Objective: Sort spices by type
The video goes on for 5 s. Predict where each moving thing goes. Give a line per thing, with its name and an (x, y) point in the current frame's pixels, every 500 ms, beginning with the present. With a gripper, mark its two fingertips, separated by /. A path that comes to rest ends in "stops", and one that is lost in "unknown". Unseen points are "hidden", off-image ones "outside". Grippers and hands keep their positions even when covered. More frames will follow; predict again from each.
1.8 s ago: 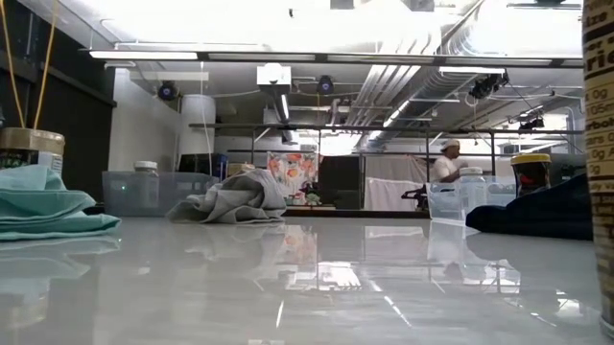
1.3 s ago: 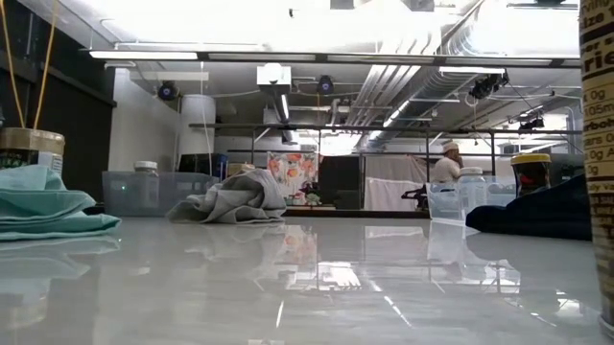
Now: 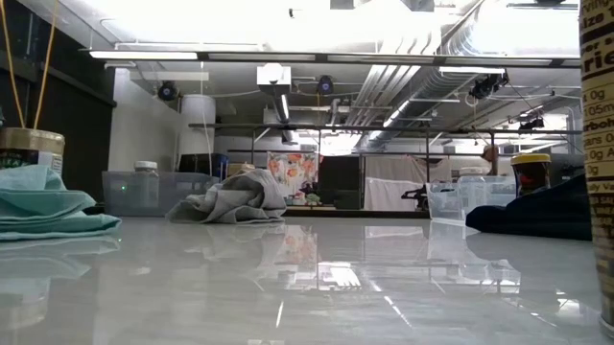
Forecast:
robot's left gripper: outside outside outside outside outside outside outside outside outside outside (95, 71)/(95, 68)
robot's right gripper: outside outside outside outside outside outside outside outside outside (548, 56)/(548, 56) (427, 85)/(427, 85)

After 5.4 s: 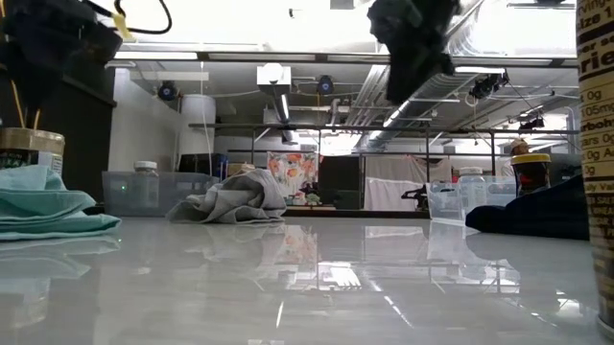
large spice container with tan lid: (31, 177) (31, 177) (30, 177) (28, 177) (47, 134) (81, 62) (107, 4) hidden hidden hidden hidden
robot's left gripper: (33, 108)/(45, 99) (33, 123)/(44, 125) (40, 127)/(47, 127) (34, 150)/(39, 150) (24, 148)/(30, 146) (76, 120)/(84, 111) outside outside outside outside outside
robot's right gripper: (389, 101)/(394, 105) (362, 95)/(373, 107) (361, 95)/(373, 107) (361, 95)/(373, 108) (361, 95)/(373, 108) (361, 96)/(373, 108) stops

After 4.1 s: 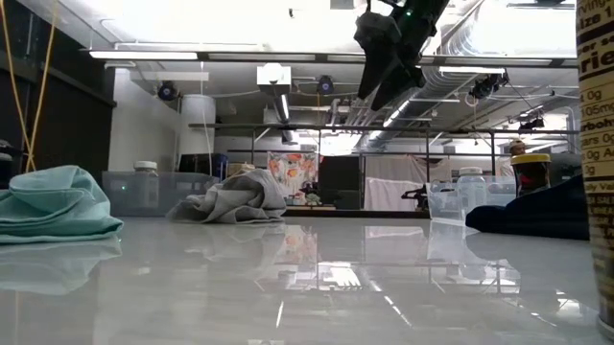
large spice container with tan lid: (240, 190) (240, 190) (240, 190) (240, 190) (240, 190) (240, 190) (240, 190) (243, 182) (251, 127) (238, 27) hidden
robot's left gripper: outside outside outside (128, 36)/(131, 9) (219, 134)/(237, 128) (240, 155)/(256, 154) (234, 169)/(250, 169) (234, 174)/(249, 173) (252, 118)/(263, 114) outside outside
robot's right gripper: (361, 100)/(372, 110) (361, 100)/(373, 111) (361, 100)/(373, 111) (362, 99)/(373, 111) (352, 83)/(367, 102) (333, 62)/(352, 85) (333, 59)/(353, 83) (333, 59)/(353, 83) (337, 57)/(355, 76) (359, 57)/(374, 70) (345, 49)/(356, 67)

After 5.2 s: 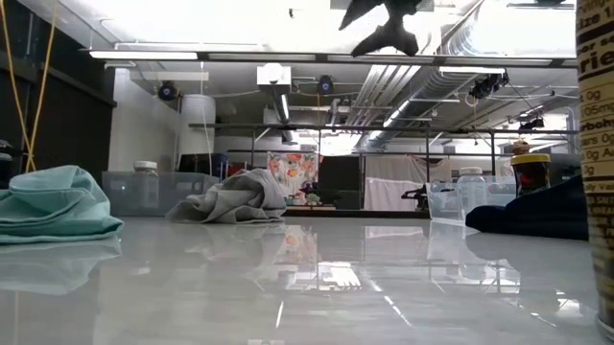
robot's left gripper: outside outside outside outside outside outside outside (257, 64)/(269, 27) (277, 78)/(293, 41) (275, 83)/(289, 51) (270, 86)/(280, 53)
robot's right gripper: (339, 32)/(351, 55) (336, 1)/(351, 31) (338, 4)/(352, 33) (340, 6)/(354, 35) (341, 5)/(354, 35) (342, 6)/(355, 35) (353, 6)/(366, 35) (392, 58)/(414, 71) (444, 140)/(466, 141) (451, 171)/(472, 172) (453, 154)/(473, 151)

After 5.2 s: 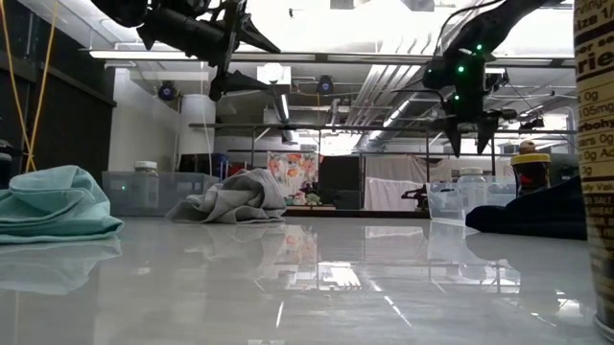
clear spice jar with white cap: (472, 195) (472, 195) (469, 185) (466, 175) (391, 137) (352, 186) (342, 189) stops
robot's left gripper: (269, 87)/(279, 54) (267, 90)/(278, 57) (266, 91)/(277, 59) (269, 59)/(272, 23) (253, 43)/(255, 7) (253, 47)/(255, 12) (253, 47)/(255, 11) (271, 67)/(275, 30) (328, 97)/(328, 79) (352, 163)/(348, 164) (349, 176)/(339, 179)
robot's right gripper: (458, 158)/(478, 155) (458, 173)/(477, 170) (461, 187)/(479, 184) (456, 169)/(470, 167) (365, 116)/(378, 122) (344, 171)/(355, 176) (322, 164)/(339, 173) (348, 112)/(359, 116) (400, 37)/(417, 48) (409, 22)/(428, 35) (406, 30)/(424, 41)

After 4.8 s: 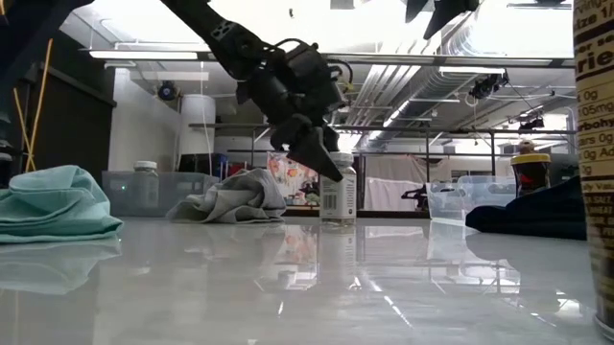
clear spice jar with white cap: (338, 190) (339, 188) (278, 90) (183, 139) (167, 187) stops
dark spice jar with yellow lid: (532, 190) (532, 190) (532, 190) (532, 190) (532, 190) (532, 190) (532, 190) (532, 190) (530, 190) (526, 186) (455, 110)
robot's left gripper: (349, 176)/(339, 178) (346, 180)/(341, 182) (278, 83)/(282, 82) (179, 131)/(191, 130) (162, 167)/(176, 167) (161, 170)/(183, 172) (183, 126)/(203, 124) (228, 70)/(240, 53) (232, 67)/(243, 49) stops
robot's right gripper: (407, 28)/(425, 40) (406, 30)/(424, 41) (400, 34)/(418, 42) (397, 53)/(415, 59) (390, 64)/(407, 71) (389, 64)/(406, 71) (398, 69)/(416, 75) (501, 141)/(531, 138) (502, 171)/(540, 169) (509, 179)/(539, 177) (445, 103)/(465, 104)

